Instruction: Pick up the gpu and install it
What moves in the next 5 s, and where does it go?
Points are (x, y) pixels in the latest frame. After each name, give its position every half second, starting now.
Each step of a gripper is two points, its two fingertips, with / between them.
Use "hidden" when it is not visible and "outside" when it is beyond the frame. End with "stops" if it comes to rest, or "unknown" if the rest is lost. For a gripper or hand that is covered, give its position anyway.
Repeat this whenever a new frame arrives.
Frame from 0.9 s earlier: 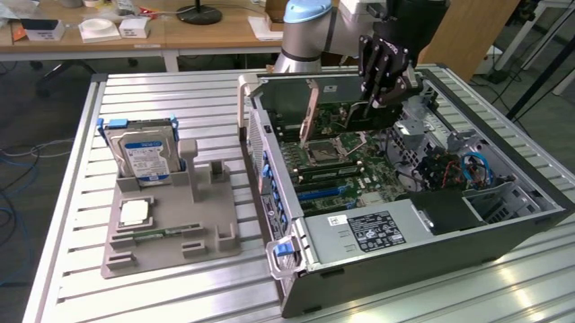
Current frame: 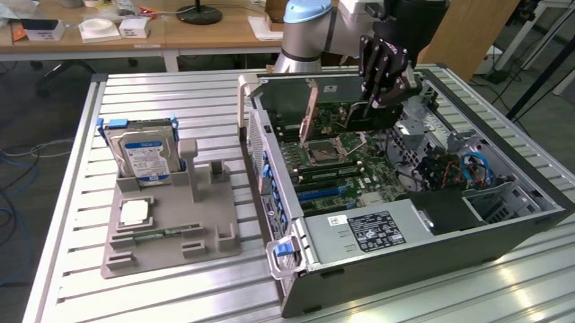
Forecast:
graphics card: (351, 118) (351, 118) (351, 118) (351, 120) (350, 123) (349, 126) (348, 128) (347, 132) (345, 135) (344, 139) (342, 143)
gripper: (364, 109)/(368, 116) (364, 109)/(368, 116) (364, 109)/(368, 116) (363, 111)/(367, 118) (363, 114)/(367, 121) (362, 117)/(366, 123) (362, 119)/(366, 126) (362, 121)/(366, 128) (360, 124)/(365, 131) (358, 129)/(362, 135) (354, 133)/(358, 140)

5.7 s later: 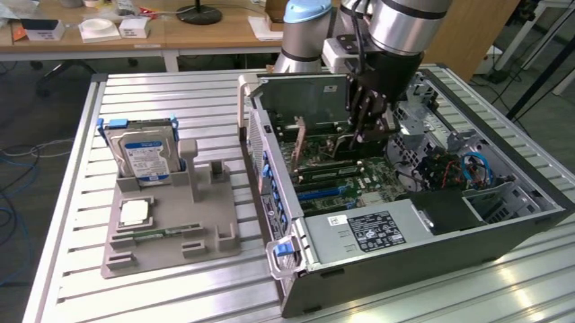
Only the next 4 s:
graphics card: (340, 149) (337, 153) (335, 158) (333, 162) (331, 166) (329, 170) (326, 174) (324, 177) (321, 180)
gripper: (351, 140)/(355, 147) (350, 145)/(353, 152) (348, 151)/(351, 158) (345, 156)/(349, 163) (344, 160)/(347, 167) (341, 163)/(344, 171) (338, 167)/(341, 174) (334, 170)/(337, 177) (332, 171)/(334, 178)

